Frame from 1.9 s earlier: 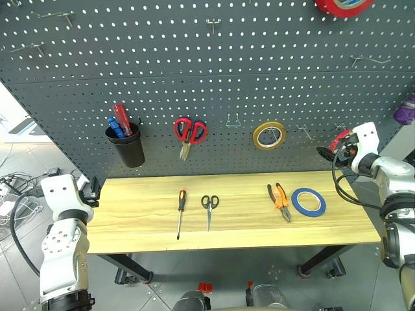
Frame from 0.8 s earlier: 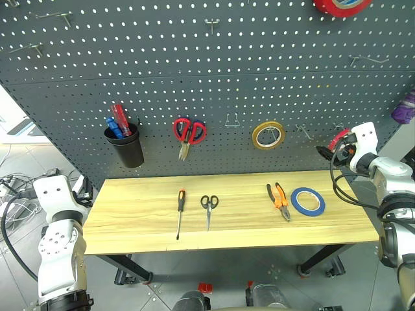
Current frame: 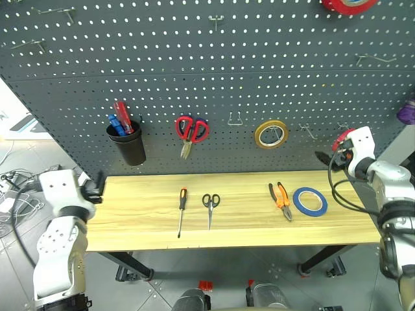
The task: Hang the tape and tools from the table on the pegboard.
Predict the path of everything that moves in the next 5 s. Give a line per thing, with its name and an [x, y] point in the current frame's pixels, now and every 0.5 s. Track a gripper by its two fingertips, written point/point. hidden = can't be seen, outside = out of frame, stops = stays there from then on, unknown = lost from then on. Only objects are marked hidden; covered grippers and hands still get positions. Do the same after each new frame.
blue tape roll: [310, 201] [309, 181] [308, 173] [309, 172] [316, 160] [313, 102] [292, 96] [291, 98] [285, 99] [278, 96] [276, 96]
orange and black pliers: [281, 201] [279, 181] [277, 174] [277, 172] [278, 171] [268, 167] [264, 166] [265, 166] [260, 165] [255, 164] [252, 162]
small black-handled scissors: [211, 209] [204, 194] [201, 188] [201, 187] [200, 186] [192, 187] [189, 187] [189, 187] [185, 188] [180, 191] [179, 191]
orange and black screwdriver: [182, 211] [174, 199] [168, 193] [168, 192] [170, 190] hidden [156, 195] [157, 195] [153, 197] [148, 201] [147, 201]
left gripper: [70, 173]/[101, 170] [193, 173]/[203, 191] [231, 170]/[238, 189] [240, 169]/[246, 190] [245, 155]/[254, 176] [248, 136]/[260, 157] [220, 142]/[231, 162] [196, 156]/[204, 176] [192, 160]/[200, 179] [193, 160]/[201, 179] [191, 164]/[199, 183]
right gripper: [314, 152]/[339, 142] [307, 192]/[324, 174] [291, 192]/[305, 177] [302, 184]/[313, 176] [312, 178]/[318, 175] [296, 127]/[304, 119] [279, 137]/[298, 123] [256, 164]/[277, 153] [250, 171]/[268, 163] [246, 170]/[262, 165] [249, 168]/[259, 165]

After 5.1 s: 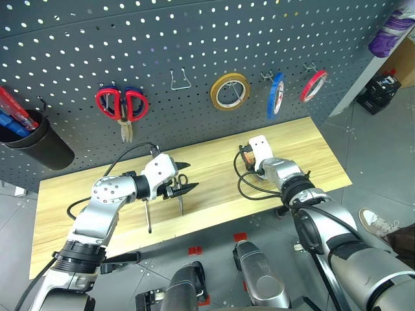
blue tape roll: [276, 96] [274, 97] [289, 100] [300, 101] [299, 99] [306, 100] [310, 101] [312, 101] [309, 101] stops
orange and black pliers: [252, 161] [244, 152] [222, 102] [202, 33] [203, 38] [211, 54] [220, 64] stops
small black-handled scissors: [179, 191] [179, 191] [188, 187] [192, 185] [192, 184] [196, 183] [196, 183] [197, 183] [197, 183] [199, 183] [203, 185]
orange and black screwdriver: [147, 201] [147, 201] [156, 195] [160, 192] [160, 191] [163, 189] [163, 189] hidden [165, 189] stops
left gripper: [191, 165]/[199, 183] [172, 165]/[185, 181] [147, 163]/[166, 174] [150, 140]/[171, 151] [163, 130]/[185, 139] [160, 133]/[181, 141] [165, 146]/[185, 150] [172, 177]/[195, 174] [184, 184]/[206, 183] [188, 183]/[206, 182] [198, 185]/[204, 185]
right gripper: [250, 168]/[258, 165] [243, 159]/[250, 155] [218, 117]/[228, 113] [197, 56]/[210, 51] [201, 62]/[212, 57] [209, 76]/[219, 73] [212, 91]/[241, 79] [209, 148]/[231, 128] [215, 178]/[230, 157] [224, 185]/[237, 163] [237, 179]/[248, 157]

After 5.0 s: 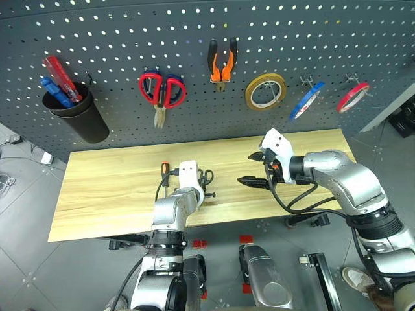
small black-handled scissors: [203, 185] [202, 188] [174, 165] [164, 130] [156, 109] [160, 104] stops
orange and black screwdriver: [165, 189] [164, 189] hidden hidden [164, 189] [164, 189] [164, 189] [164, 189] [163, 189] [158, 185] [132, 162]
left gripper: [198, 185]/[204, 185] [197, 188]/[202, 188] [171, 166]/[175, 166] [161, 132]/[165, 132] [154, 110]/[158, 110] [157, 106]/[161, 106] [135, 123]/[176, 122] [139, 147]/[172, 146] [144, 171]/[168, 170] [148, 182]/[160, 182] [131, 160]/[136, 160]
right gripper: [237, 179]/[248, 157] [243, 191]/[245, 163] [243, 174]/[249, 145] [237, 165]/[245, 135] [235, 159]/[244, 128] [222, 146]/[234, 113] [218, 127]/[234, 96] [214, 142]/[228, 111] [210, 156]/[223, 126] [206, 164]/[217, 133] [198, 155]/[209, 121]

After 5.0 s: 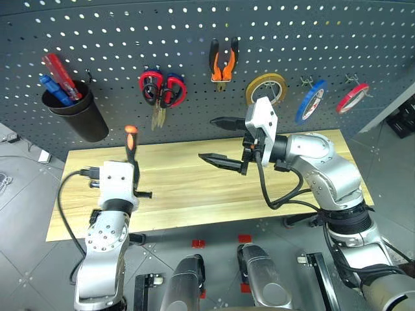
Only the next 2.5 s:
blue tape roll: [311, 102] [309, 101] [307, 100] [300, 100] [292, 102] [287, 112]
orange and black pliers: [223, 64] [220, 64] [217, 64] [211, 65] [206, 69] [208, 81]
small black-handled scissors: [160, 104] [156, 104] [152, 105] [147, 106] [145, 108] [151, 118]
orange and black screwdriver: [132, 162] [85, 113] [37, 65] [32, 78] [60, 93] [78, 103]
left gripper: [131, 160]/[136, 160] [82, 111]/[88, 111] [33, 61]/[40, 61] [3, 59]/[33, 52] [0, 71]/[32, 57] [49, 136]/[92, 130]
right gripper: [198, 155]/[209, 121] [182, 140]/[195, 105] [166, 125]/[180, 88] [159, 119]/[174, 82] [166, 121]/[181, 84] [200, 150]/[219, 123]

